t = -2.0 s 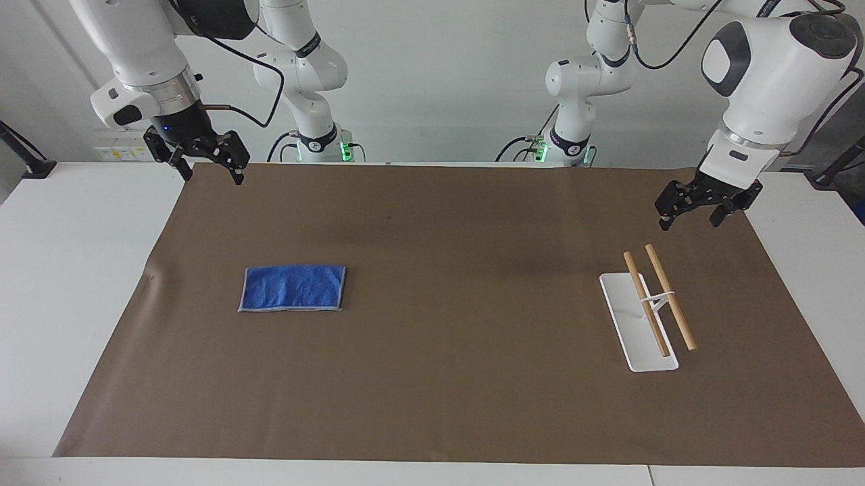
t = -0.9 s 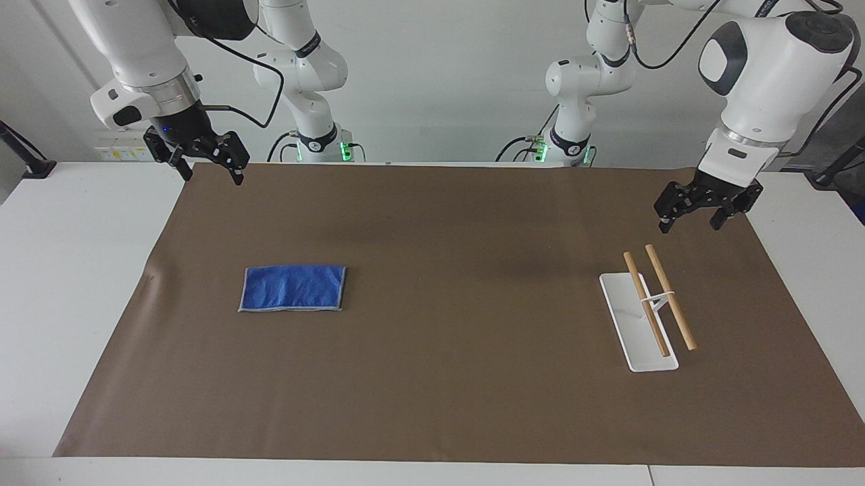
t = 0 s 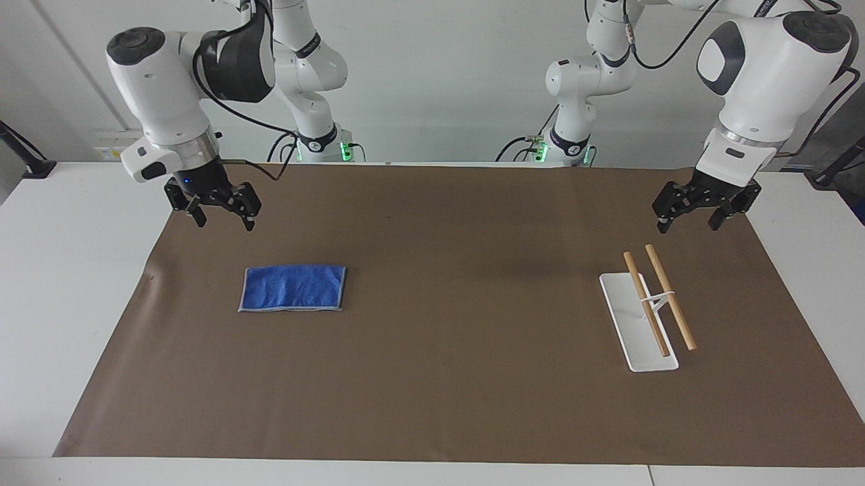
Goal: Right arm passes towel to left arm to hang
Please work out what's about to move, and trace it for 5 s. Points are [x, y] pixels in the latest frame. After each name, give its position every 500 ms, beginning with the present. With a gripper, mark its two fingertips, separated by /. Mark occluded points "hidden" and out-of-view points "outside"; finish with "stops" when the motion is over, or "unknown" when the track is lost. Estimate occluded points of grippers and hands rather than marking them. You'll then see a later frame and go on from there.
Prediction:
blue towel: [292, 288] [292, 288] [292, 288] [292, 288] [293, 290] [304, 296] [328, 307] [370, 305] [437, 294] [499, 272] [550, 251]
robot's left gripper: [665, 229]/[713, 226] [664, 230]/[711, 226] [664, 230]/[711, 226] [663, 229]/[711, 226] [663, 229]/[711, 226] [663, 229]/[710, 226] [662, 230]/[709, 225] [666, 248]/[707, 236] [667, 257]/[690, 235] [647, 259]/[664, 235] [613, 260]/[625, 237]
robot's right gripper: [205, 226]/[250, 229] [234, 278]/[274, 280] [253, 289]/[291, 289] [263, 293]/[300, 291] [273, 296]/[294, 295] [288, 297]/[290, 297] [307, 300]/[309, 300] [356, 297]/[357, 296] [434, 287]/[435, 287] [495, 261]/[496, 261] [545, 244]/[546, 244]

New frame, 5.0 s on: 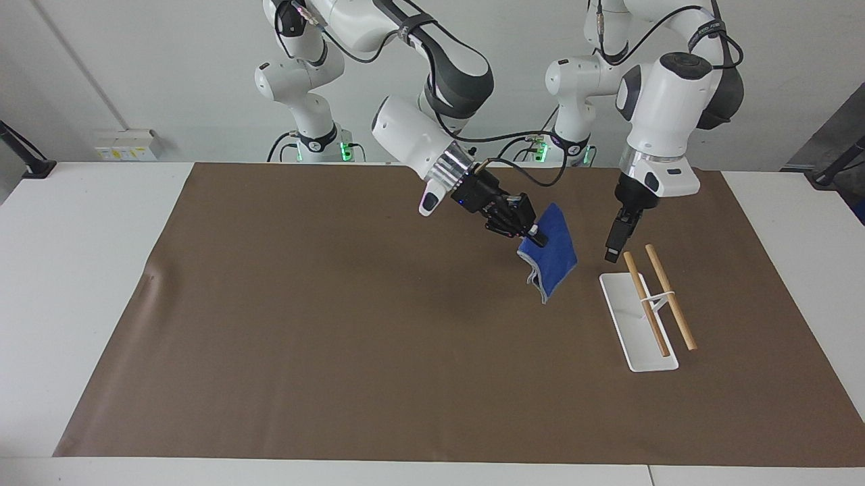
blue towel: [549, 251] [571, 239] [573, 238] [576, 235] [577, 235] [577, 236] [578, 241] [588, 266] [603, 270] [634, 275] [645, 287]
robot's left gripper: [613, 260]/[625, 237] [612, 264]/[609, 240] [605, 271]/[598, 247] [601, 272]/[595, 257] [602, 272]/[600, 266] [602, 271]/[602, 270] [605, 272]/[605, 271] [608, 272]/[608, 272] [634, 277]/[634, 277] [665, 281]/[665, 281] [684, 298]/[684, 297]
robot's right gripper: [544, 244]/[545, 244] [565, 233]/[566, 233] [567, 232]/[568, 231] [573, 227]/[574, 227] [574, 227]/[575, 227] [574, 227]/[575, 227] [570, 230]/[572, 228] [511, 268]/[534, 253] [422, 311]/[461, 289] [348, 328]/[391, 308] [291, 297]/[339, 284]

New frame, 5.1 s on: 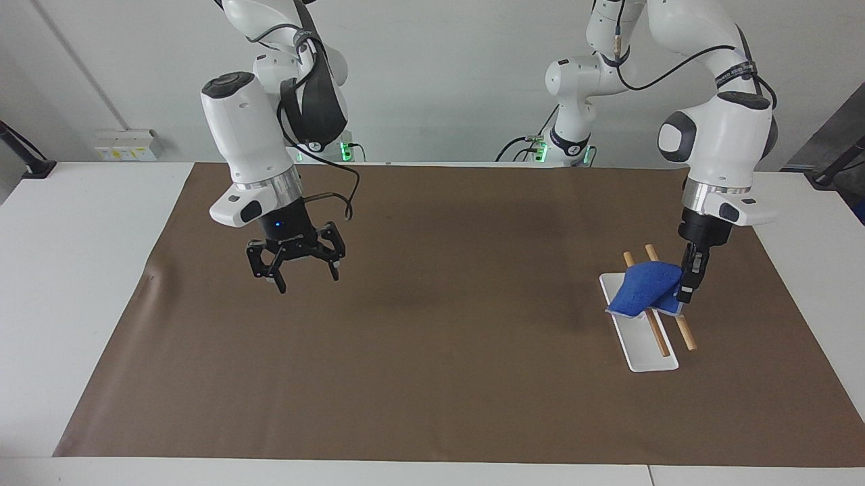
blue towel: [646, 289] [648, 295] [655, 301] [673, 314] [672, 317] [680, 316] [683, 315] [681, 314] [668, 319] [655, 321] [655, 321]
robot's left gripper: [685, 300]/[685, 299] [687, 308]/[687, 308] [693, 317]/[693, 316] [724, 324]/[724, 324] [720, 327]/[720, 327] [741, 325]/[741, 324] [744, 323]/[744, 323] [746, 318]/[746, 317] [754, 322]/[747, 309] [756, 322]/[743, 297] [722, 305]/[733, 284]
robot's right gripper: [286, 291]/[335, 279] [221, 228]/[271, 230] [169, 176]/[217, 183] [191, 188]/[237, 195] [195, 178]/[241, 184] stops

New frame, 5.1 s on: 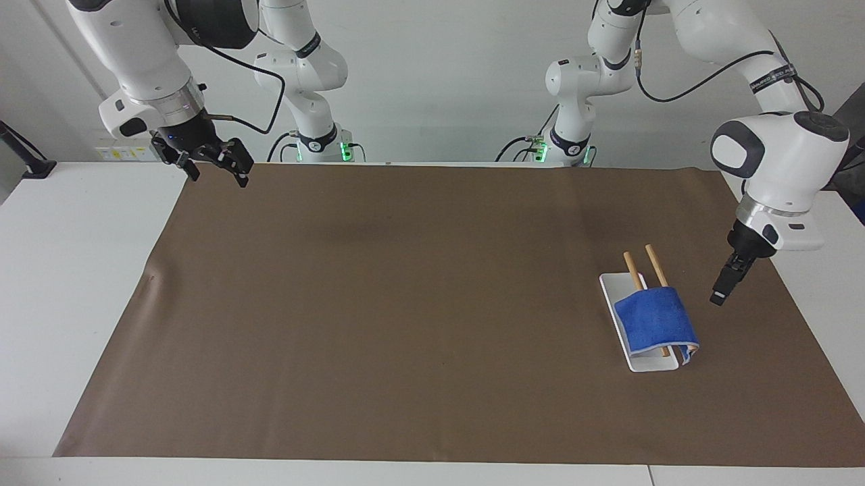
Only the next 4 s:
robot's left gripper: [720, 302]/[734, 282] [716, 266]/[744, 250] [696, 231]/[731, 218] [698, 216]/[740, 206] [698, 214]/[742, 208] [702, 210]/[748, 206] [701, 209]/[748, 206] [694, 209]/[741, 207] [691, 208]/[739, 206]

